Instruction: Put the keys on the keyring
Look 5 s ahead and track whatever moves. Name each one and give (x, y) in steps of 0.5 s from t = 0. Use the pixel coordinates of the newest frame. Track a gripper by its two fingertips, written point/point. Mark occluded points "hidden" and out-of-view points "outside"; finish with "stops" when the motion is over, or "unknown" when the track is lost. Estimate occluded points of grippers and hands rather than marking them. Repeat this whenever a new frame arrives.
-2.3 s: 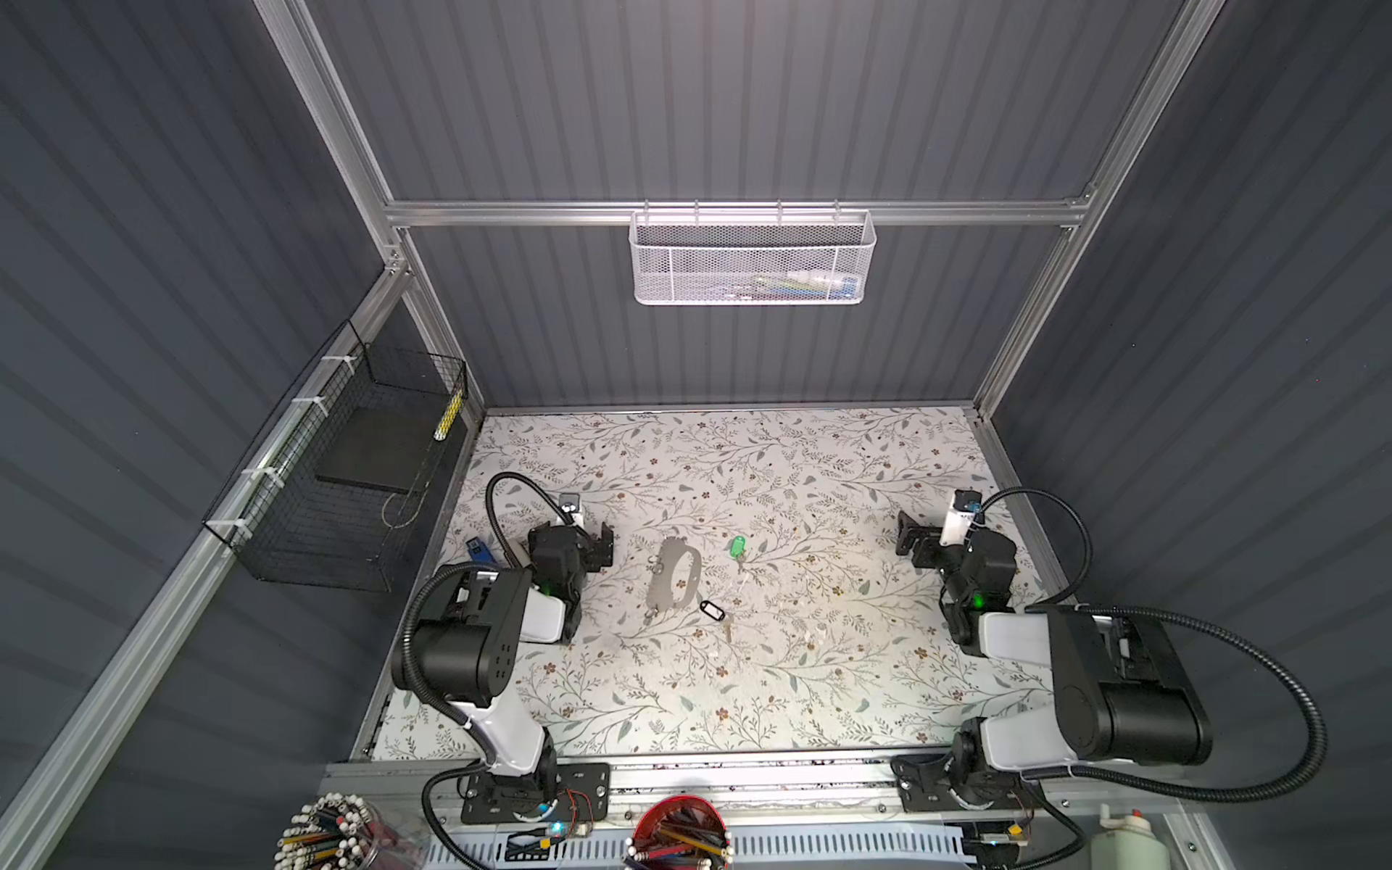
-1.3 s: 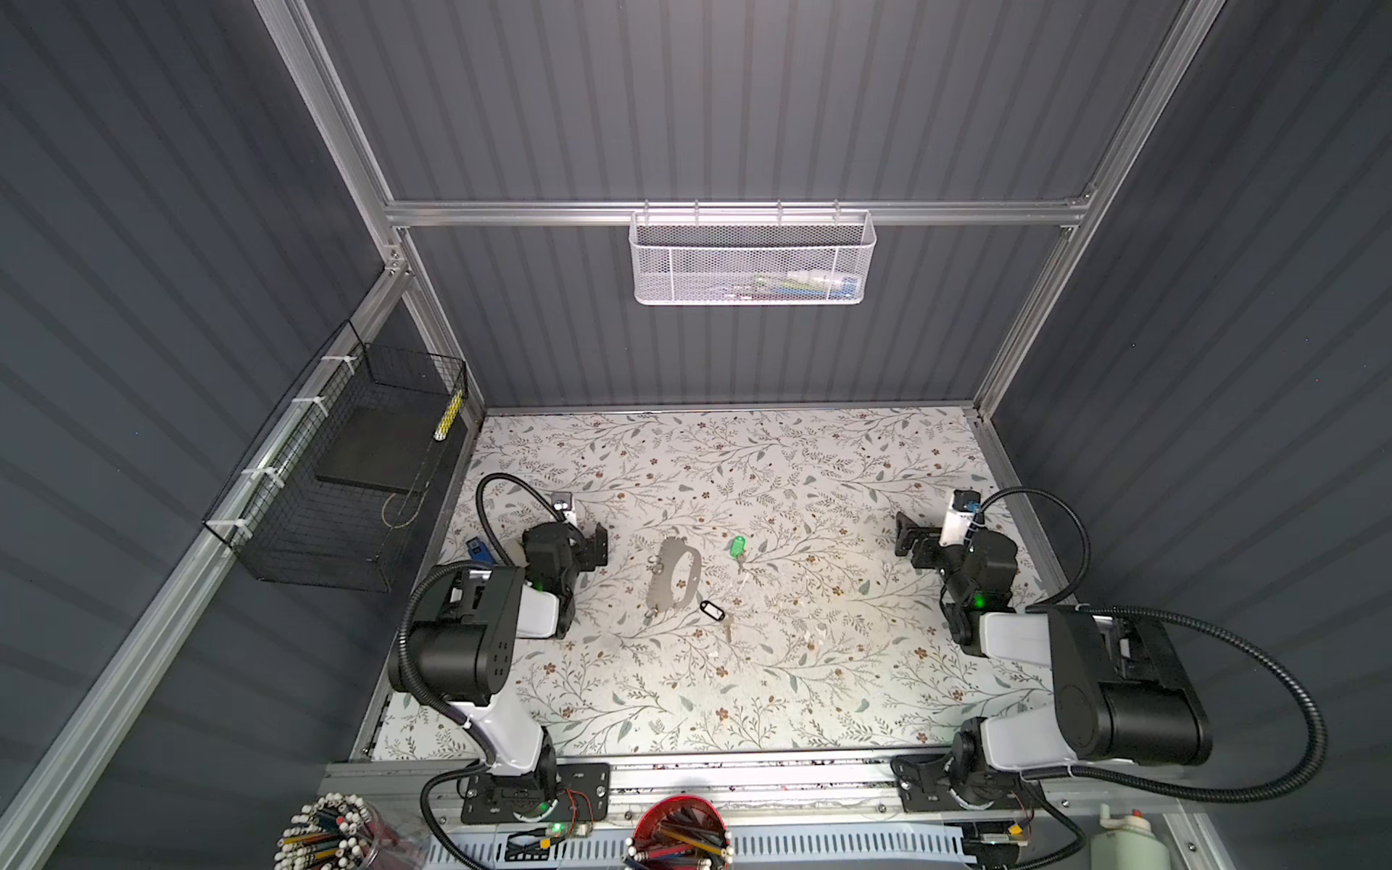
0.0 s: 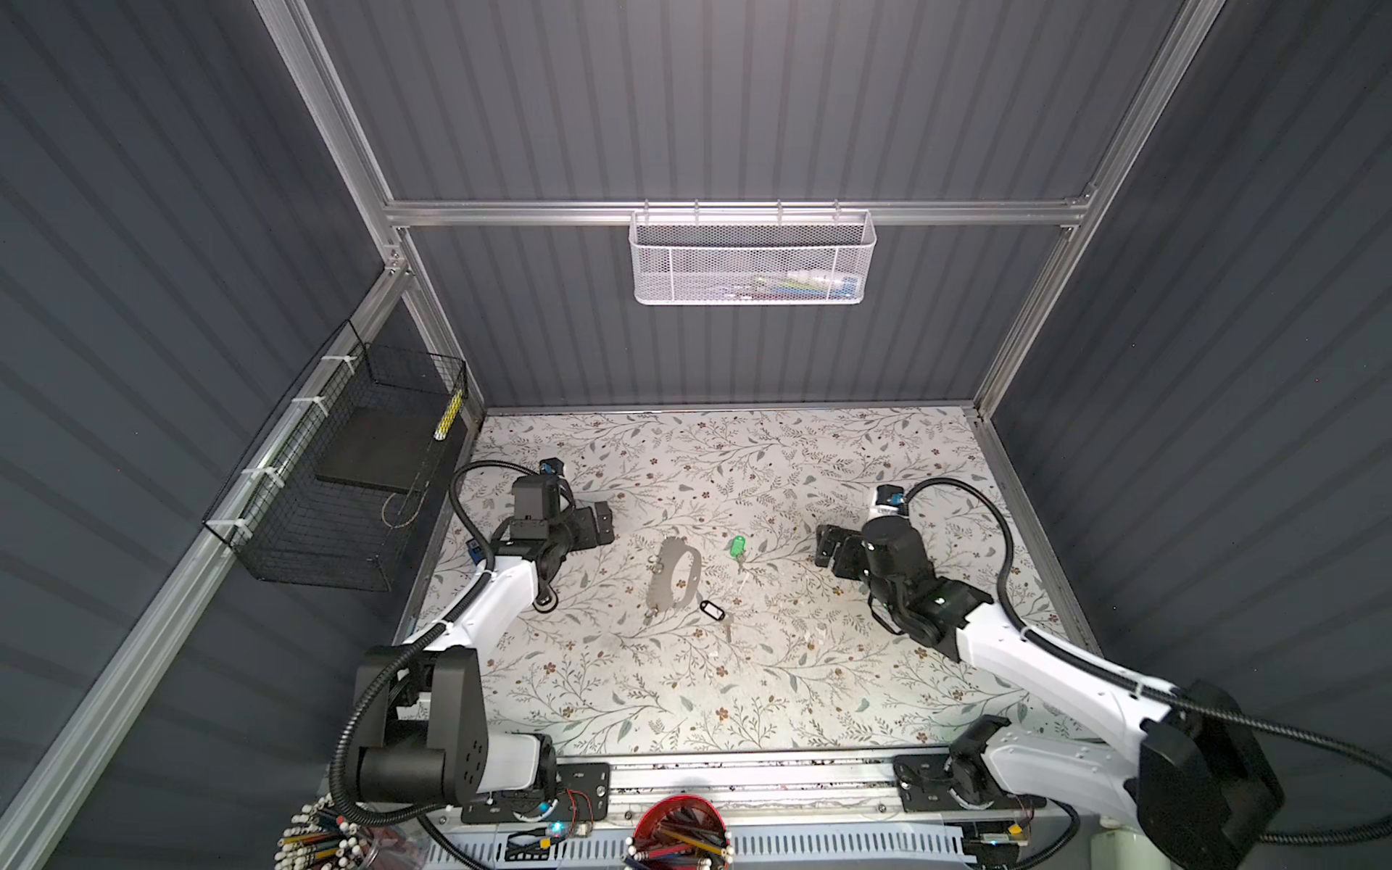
metal keyring plate: (674, 574) (674, 574) (674, 574) (674, 574) (674, 574) (674, 574) (674, 574) (675, 573) (680, 569) (695, 565) (723, 555)
robot's left gripper: (561, 523)/(610, 515) (594, 542)/(642, 538) (619, 543)/(658, 541) (636, 553)/(661, 551) (641, 546)/(658, 546) (646, 539)/(657, 540) (651, 543)/(660, 544) (656, 548)/(662, 549) (664, 550)/(665, 550) (682, 540)/(682, 540) (712, 518)/(713, 518)
robot's right gripper: (822, 528)/(872, 537) (777, 509)/(830, 515) (763, 521)/(814, 520) (750, 526)/(798, 523) (746, 524)/(793, 522) (744, 524)/(791, 522) (744, 524)/(791, 522) (743, 525)/(790, 523) (744, 524)/(790, 523) (758, 522)/(800, 517) (765, 517)/(803, 491)

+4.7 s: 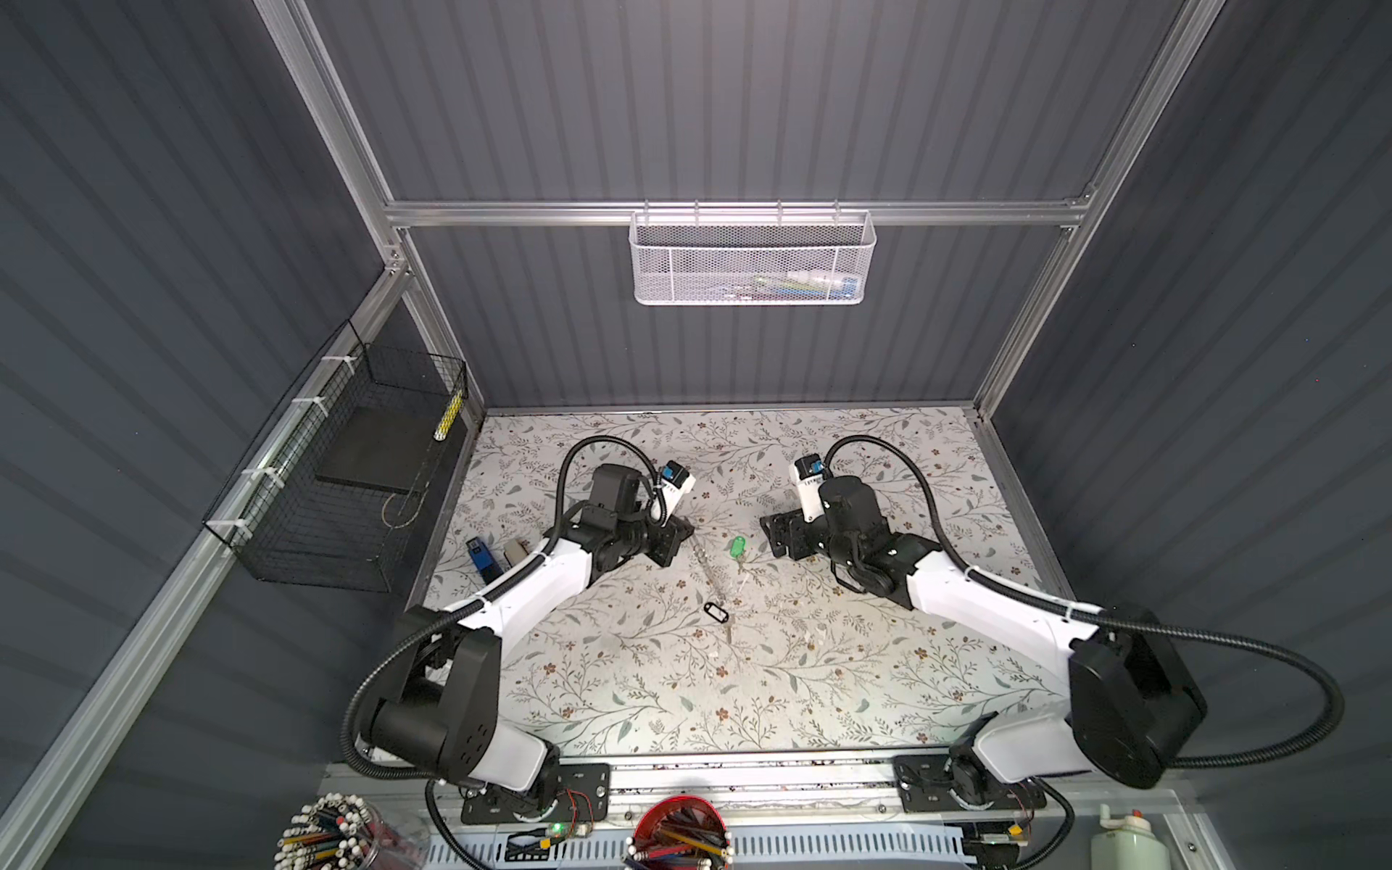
metal keyring plate: (703, 563) (737, 550) (750, 555) (753, 559) (744, 552) (749, 568) stops
robot's left gripper: (692, 530)/(692, 530) (723, 521)/(723, 522) (740, 527)/(740, 527) (754, 535)/(754, 536) (758, 533)/(758, 533) (762, 535)/(762, 536) (765, 537)/(765, 537) (765, 536)/(765, 538) (751, 528)/(750, 547) (756, 532)/(755, 549) (763, 541)/(761, 556)
robot's right gripper: (762, 520)/(804, 508) (772, 541)/(800, 511) (776, 561)/(788, 535) (772, 547)/(777, 536) (768, 543)/(772, 531) (766, 542)/(769, 531) (766, 540)/(769, 530) (768, 538)/(768, 537) (774, 551)/(774, 550) stops

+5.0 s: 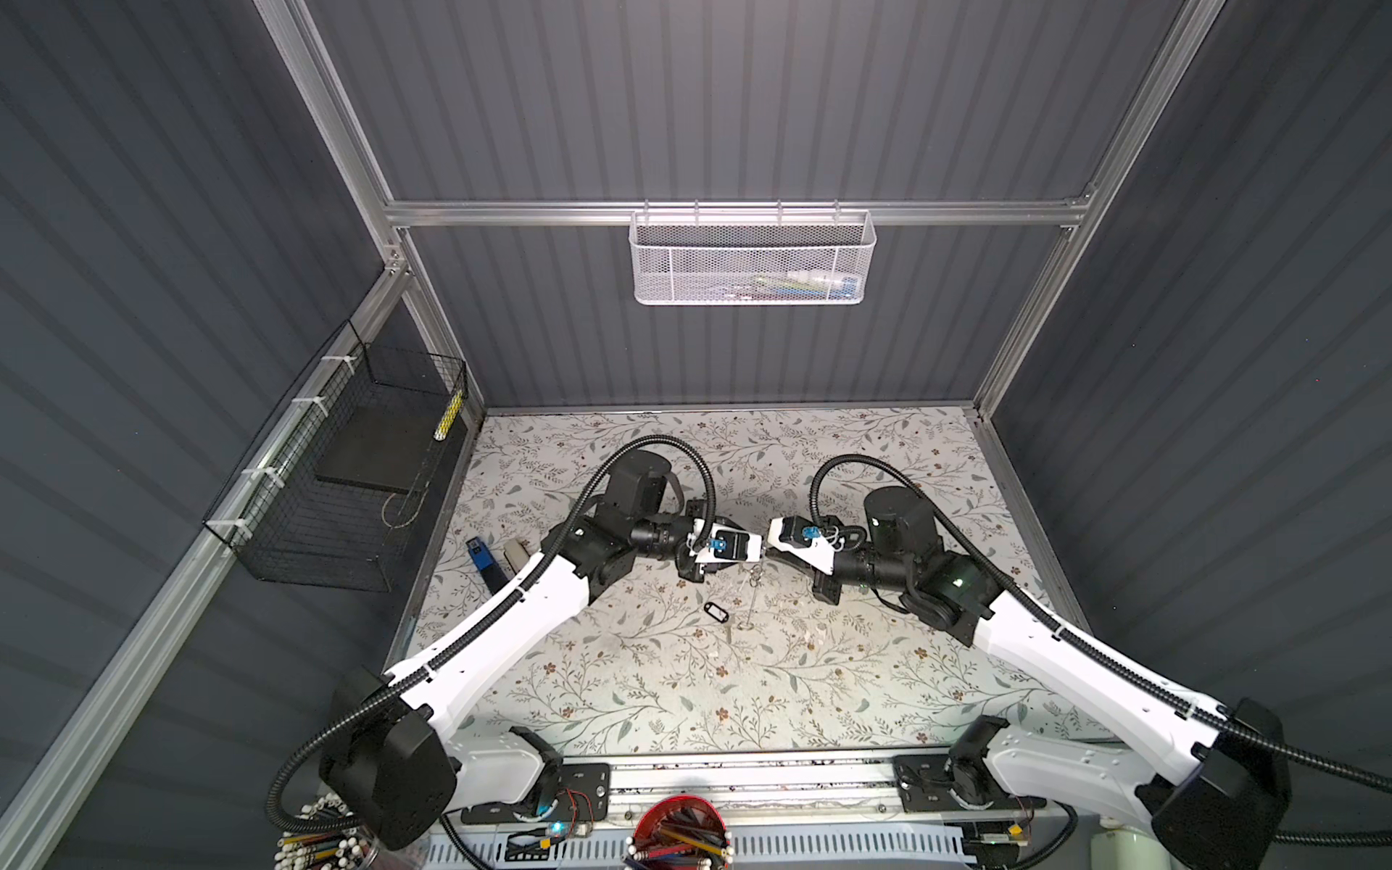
robot's left gripper: (763, 541)/(761, 556) (767, 545)/(766, 555) (763, 549)/(763, 554) (767, 556)/(767, 556) (775, 539)/(775, 540) stops
robot's right gripper: (768, 554)/(768, 553) (765, 556)/(765, 555) (765, 555)/(765, 555) (785, 548)/(790, 530) (798, 559)/(804, 540) (783, 556)/(787, 537) (779, 547)/(783, 530) (789, 550)/(794, 532) (786, 549)/(789, 535) stops

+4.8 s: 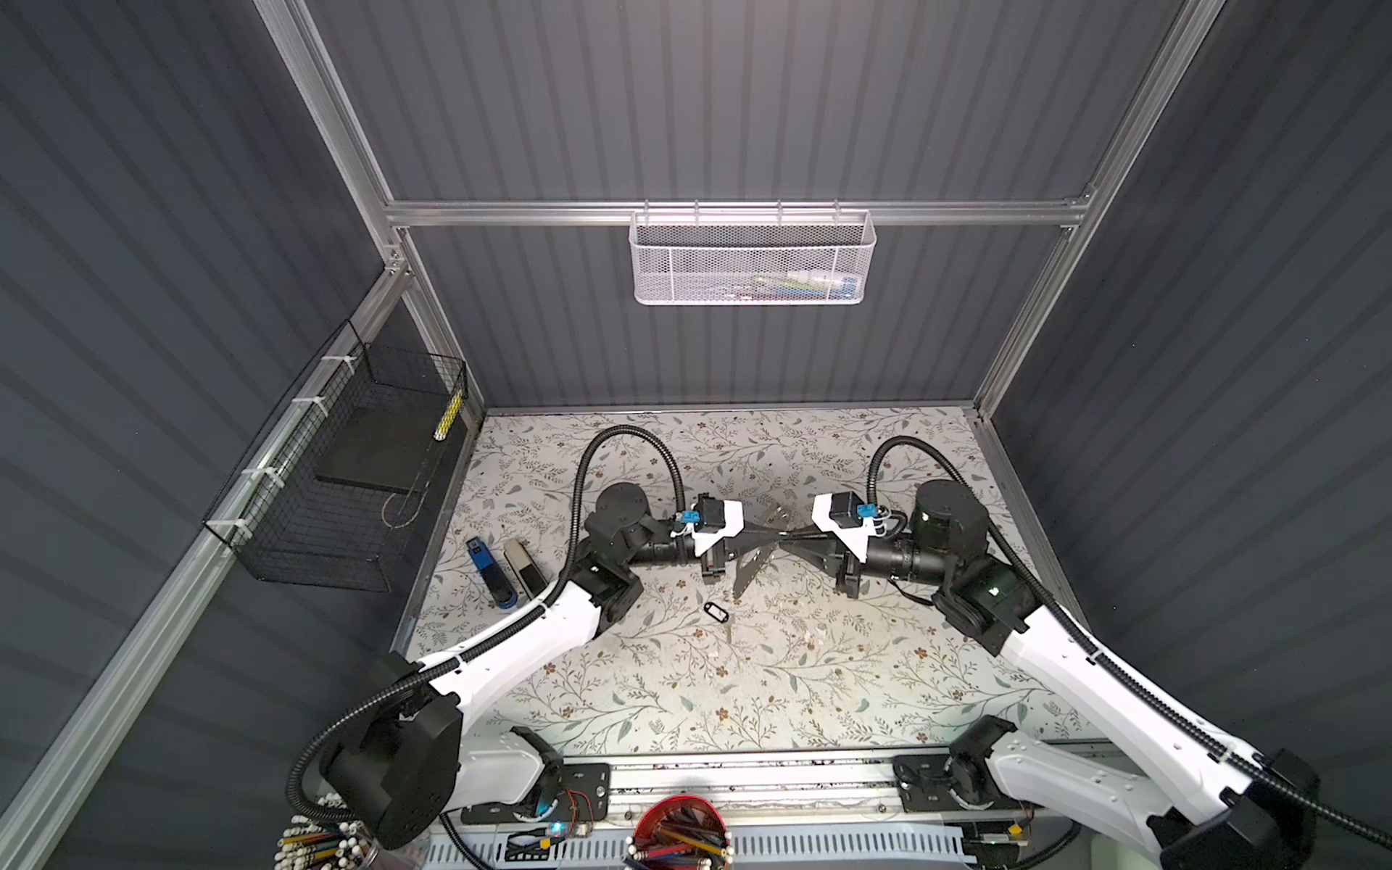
metal keyring plate: (757, 557) (758, 568) (779, 570) (778, 579) (777, 587) (781, 587) (777, 589) (770, 589) (768, 588) (772, 577) (773, 568)
robot's left gripper: (784, 536)/(784, 537) (784, 540)/(784, 540) (778, 525)/(778, 545) (762, 538)/(762, 561) (777, 552)/(776, 570) (782, 558)/(781, 572) (779, 550)/(779, 568) (777, 550)/(777, 566) (777, 555)/(778, 563) (777, 552)/(777, 553) (773, 529)/(773, 530)
robot's right gripper: (780, 544)/(781, 538) (781, 544)/(781, 543) (782, 546)/(782, 545) (785, 561)/(785, 560) (784, 566)/(784, 566) (782, 567)/(782, 567) (782, 566)/(782, 565) (781, 566)/(781, 566) (780, 567)/(780, 567) (790, 573)/(795, 555) (788, 555)/(796, 535)

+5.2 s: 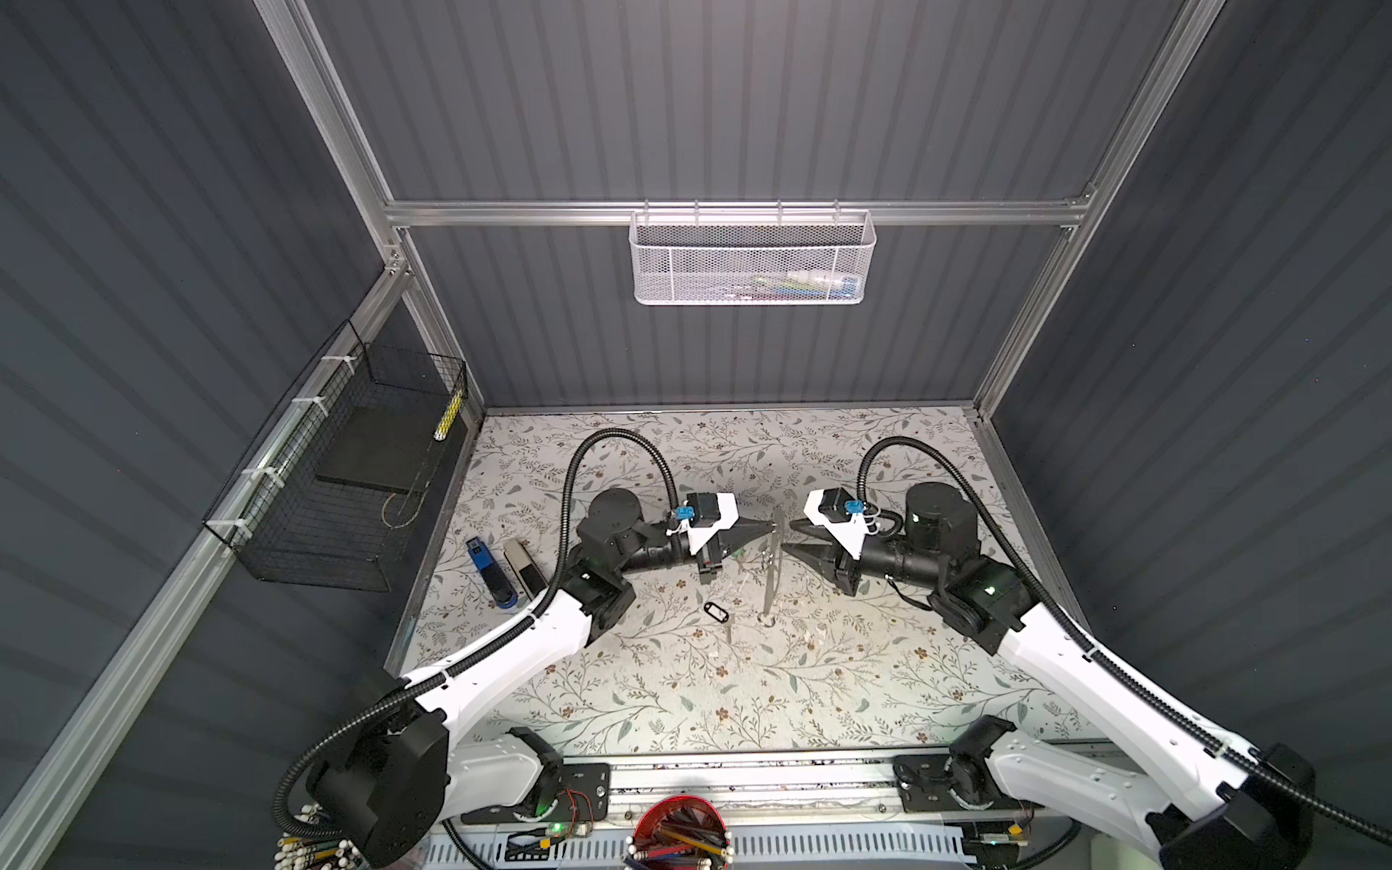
robot's left gripper: (773, 526)/(773, 527) (773, 525)/(774, 526) (775, 529)/(775, 530) (773, 521)/(777, 546) (762, 535)/(762, 557) (772, 540)/(772, 563) (778, 545)/(779, 561) (783, 551)/(783, 552) (782, 563)/(782, 563) (791, 555)/(791, 555) (789, 550)/(789, 551)
robot's right gripper: (783, 546)/(790, 526) (774, 537)/(778, 523) (774, 535)/(776, 527) (777, 544)/(777, 543) (787, 552)/(787, 552) (786, 555)/(786, 555) (785, 558)/(785, 557) (786, 558)/(786, 557) (802, 576)/(808, 551) (800, 575)/(805, 556) (795, 566)/(801, 544)

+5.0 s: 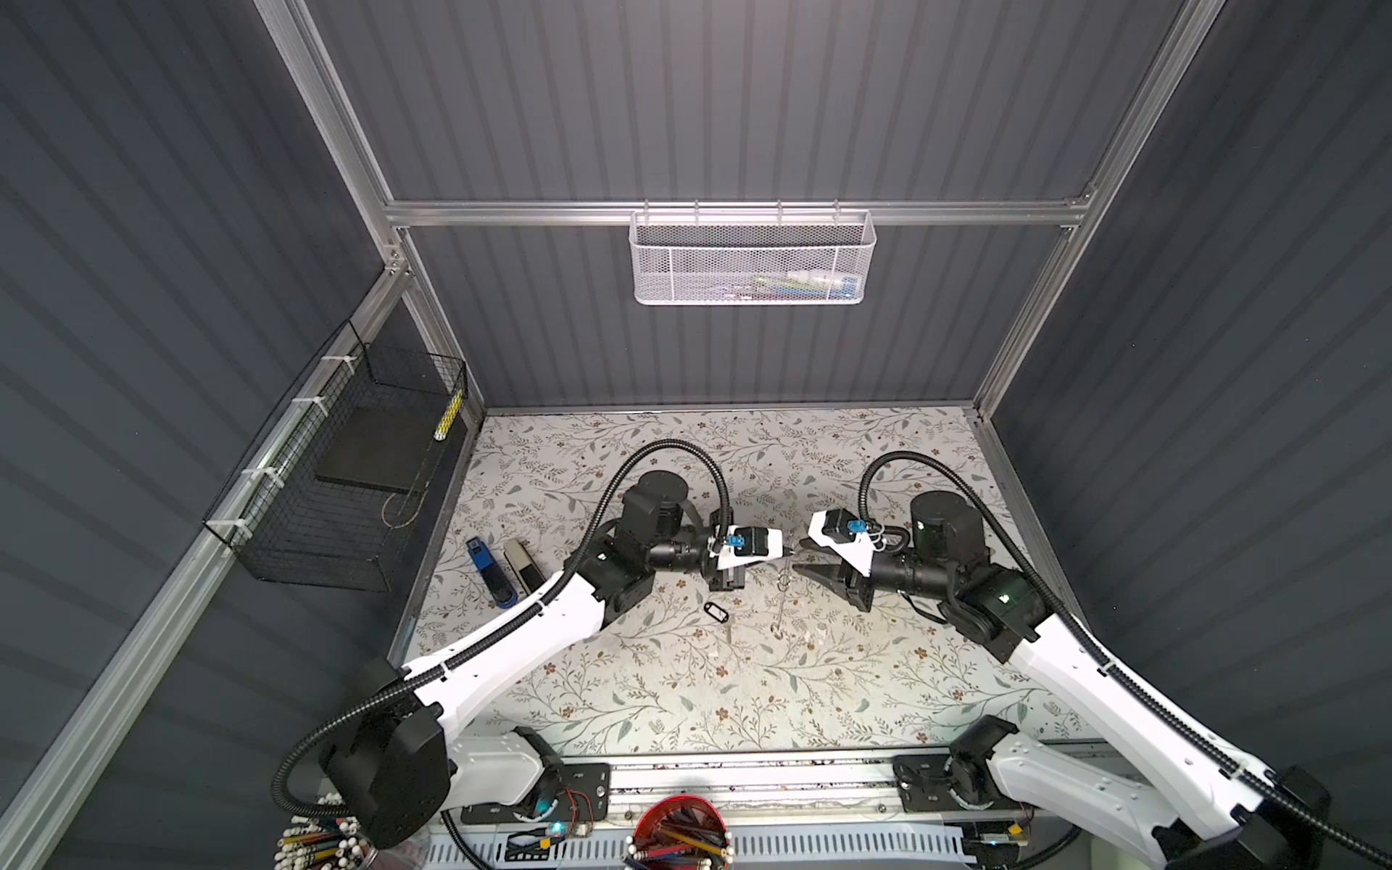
metal keyring plate: (783, 583) (731, 544) (688, 527) (681, 518) (677, 514) (679, 513) (680, 514) (668, 515) (658, 514) stops
robot's left gripper: (789, 550)/(789, 551) (740, 520)/(740, 521) (686, 501)/(686, 501) (678, 493)/(678, 493) (677, 491)/(677, 492) (677, 494)/(677, 494) (677, 493)/(677, 494) (660, 489)/(661, 490) (649, 490)/(649, 490) stops
robot's right gripper: (795, 566)/(801, 544) (781, 576)/(789, 560) (747, 622)/(751, 607) (725, 608)/(727, 590) (730, 607)/(725, 586) (729, 623)/(722, 599) (727, 619)/(721, 595) (716, 606)/(723, 590) (714, 621)/(729, 610) stops

